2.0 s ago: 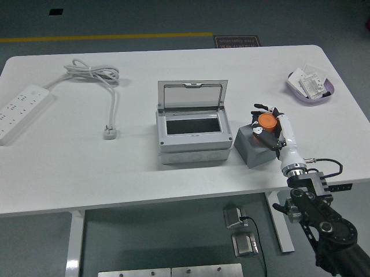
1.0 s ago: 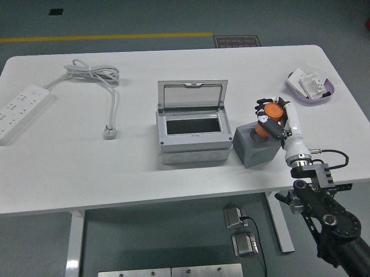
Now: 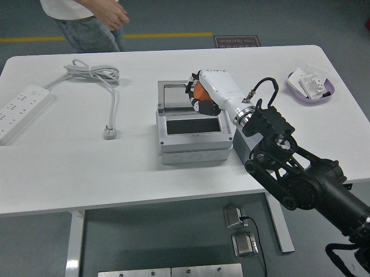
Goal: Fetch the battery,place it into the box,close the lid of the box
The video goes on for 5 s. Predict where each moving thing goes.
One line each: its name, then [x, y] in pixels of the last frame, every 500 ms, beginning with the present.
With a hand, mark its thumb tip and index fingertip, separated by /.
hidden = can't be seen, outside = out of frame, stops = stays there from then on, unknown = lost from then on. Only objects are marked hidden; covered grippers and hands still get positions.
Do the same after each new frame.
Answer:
orange cylindrical battery: [202, 96] [187, 104] [182, 112] [186, 115] [190, 117] [192, 118] [198, 122] [204, 126] [203, 126] [196, 126] [190, 126]
black and white robot hand: [191, 95]/[187, 89] [179, 108]/[173, 99] [174, 118]/[168, 109] [177, 121]/[172, 111] [182, 125]/[176, 115] [183, 125]/[177, 116] [166, 133]/[173, 117] [169, 121]/[178, 105] [175, 89]/[185, 74] [181, 81]/[192, 67] [180, 90]/[190, 77]
human hand on the left: [126, 14]/[128, 22] [156, 36]/[157, 47] [179, 76]/[177, 90] [181, 78]/[180, 96] [182, 77]/[180, 99] [181, 80]/[173, 104] stops
human hand on the right: outside [213, 22]/[219, 27] [194, 76]/[195, 88] [195, 78]/[199, 93] [195, 74]/[200, 95] [195, 73]/[200, 96] [195, 72]/[200, 97] [195, 72]/[200, 96] [210, 83]/[213, 101] [218, 92]/[217, 108] [219, 74]/[223, 88]

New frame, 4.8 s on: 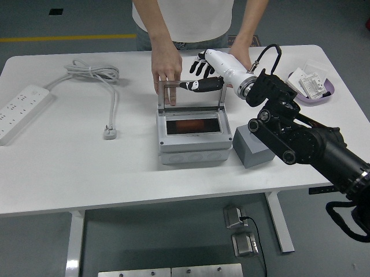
transparent hinged box lid: [192, 95] [192, 101] [192, 107] [193, 117] [194, 122] stops
black and white robot hand: [180, 85]/[191, 72] [179, 99]/[189, 86] [178, 113]/[188, 99] [176, 126]/[184, 110] [195, 123]/[203, 107] [233, 96]/[246, 82] [265, 82]/[280, 63] [296, 86]/[291, 60] [318, 78]/[292, 58] [331, 63]/[292, 56] [334, 62]/[290, 59]
human hand on the left: [180, 79]/[173, 104] [179, 80]/[173, 102] [178, 81]/[173, 101] [179, 74]/[175, 95] [96, 22]/[92, 35] outside outside outside outside outside outside
human hand on the right: [226, 73]/[230, 87] [209, 76]/[214, 91] [196, 78]/[202, 95] [197, 77]/[202, 94] [178, 79]/[188, 82] outside outside outside outside outside outside

